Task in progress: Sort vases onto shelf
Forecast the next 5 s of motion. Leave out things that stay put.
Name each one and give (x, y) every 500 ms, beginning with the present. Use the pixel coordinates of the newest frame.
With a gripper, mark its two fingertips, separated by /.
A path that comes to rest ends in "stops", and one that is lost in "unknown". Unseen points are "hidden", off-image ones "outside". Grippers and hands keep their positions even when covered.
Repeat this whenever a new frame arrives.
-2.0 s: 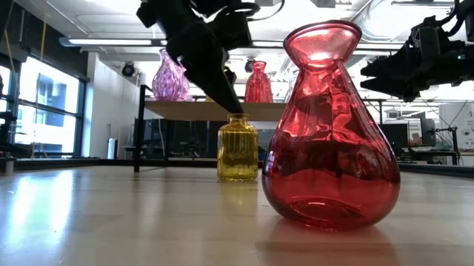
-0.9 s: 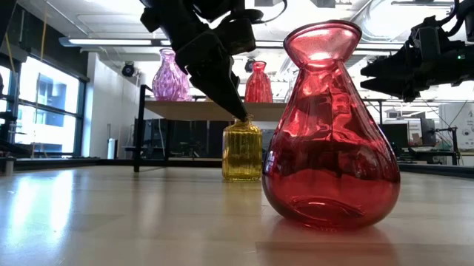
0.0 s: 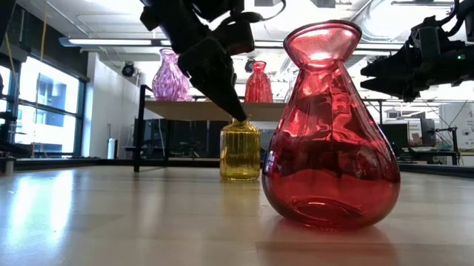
yellow ribbed glass vase: (240, 149) (234, 149) (230, 138) (221, 110) (217, 78) (213, 69) (213, 73) (215, 77) (217, 81) stops
robot's left gripper: (240, 124)/(240, 124) (236, 121)/(236, 121) (233, 108)/(233, 108) (227, 82)/(226, 82) (224, 44)/(223, 44) (215, 45)/(215, 45) (219, 52)/(219, 52) (220, 59)/(220, 59) stops

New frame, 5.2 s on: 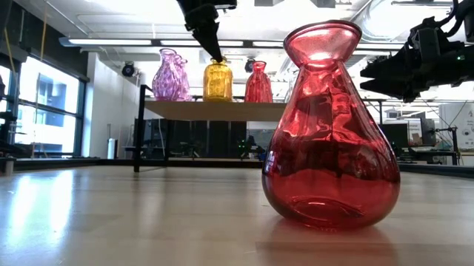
robot's left gripper: (220, 62)/(220, 62) (219, 63)/(219, 63) (219, 63)/(220, 63) (221, 57)/(222, 58) (215, 40)/(216, 39) (173, 17)/(174, 13) (141, 28)/(141, 23) (132, 47)/(130, 43) (124, 34)/(118, 27) (86, 21)/(69, 8) outside

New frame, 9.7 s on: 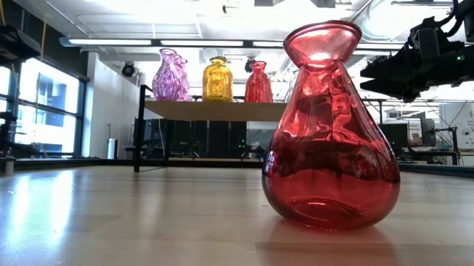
clear textured glass vase: hidden hidden hidden hidden hidden (36, 41) (136, 33) (186, 45) (207, 46) (216, 44) (218, 44)
robot's left gripper: outside outside outside outside outside outside outside (178, 17)/(178, 17) (197, 21)/(197, 21) (205, 19)/(205, 19) (205, 18)/(205, 18)
robot's right gripper: (359, 76)/(360, 86) (359, 76)/(360, 86) (359, 76)/(360, 86) (359, 76)/(360, 86) (359, 76)/(360, 86) (359, 76)/(360, 86) (359, 76)/(360, 86) (359, 73)/(360, 88) (358, 67)/(360, 91) (357, 37)/(356, 63) (348, 40)/(349, 66)

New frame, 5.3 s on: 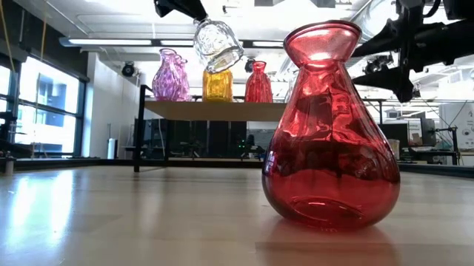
clear textured glass vase: (218, 44) (219, 43) (221, 41) (221, 41) (226, 39) (231, 35) (232, 33) (232, 31) (231, 29) stops
robot's left gripper: (205, 19)/(205, 18) (205, 19)/(205, 19) (208, 15)/(208, 15) (208, 15)/(208, 15) (213, 10)/(213, 9) (217, 9)/(217, 9) (217, 9)/(217, 9) (216, 5)/(216, 4) (215, 2)/(215, 2) stops
robot's right gripper: (348, 57)/(350, 80) (347, 62)/(351, 84) (347, 38)/(347, 73) (346, 42)/(347, 77) outside/(338, 40) outside/(311, 31) outside/(286, 29) outside/(263, 41) outside/(264, 36) outside/(266, 40) outside/(259, 31)

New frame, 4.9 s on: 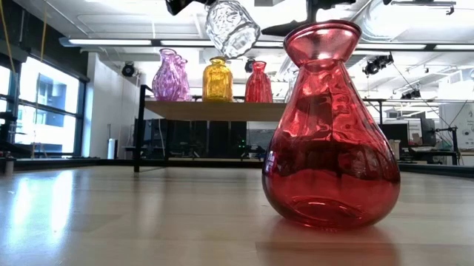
clear textured glass vase: (232, 28) (235, 22) (237, 21) (236, 23) (235, 24) (235, 25) (235, 26) (262, 8) (302, 1) (324, 1) hidden
robot's left gripper: (216, 2)/(216, 2) outside outside outside outside (218, 5)/outside (218, 8)/outside outside outside outside outside
robot's right gripper: outside/(262, 30) outside/(238, 44) outside/(219, 38) outside/(213, 39) (214, 6)/(220, 45) (213, 6)/(220, 44) (214, 12)/(223, 49) outside/(245, 22) outside (309, 10)/(321, 23) (304, 44)/(315, 60)

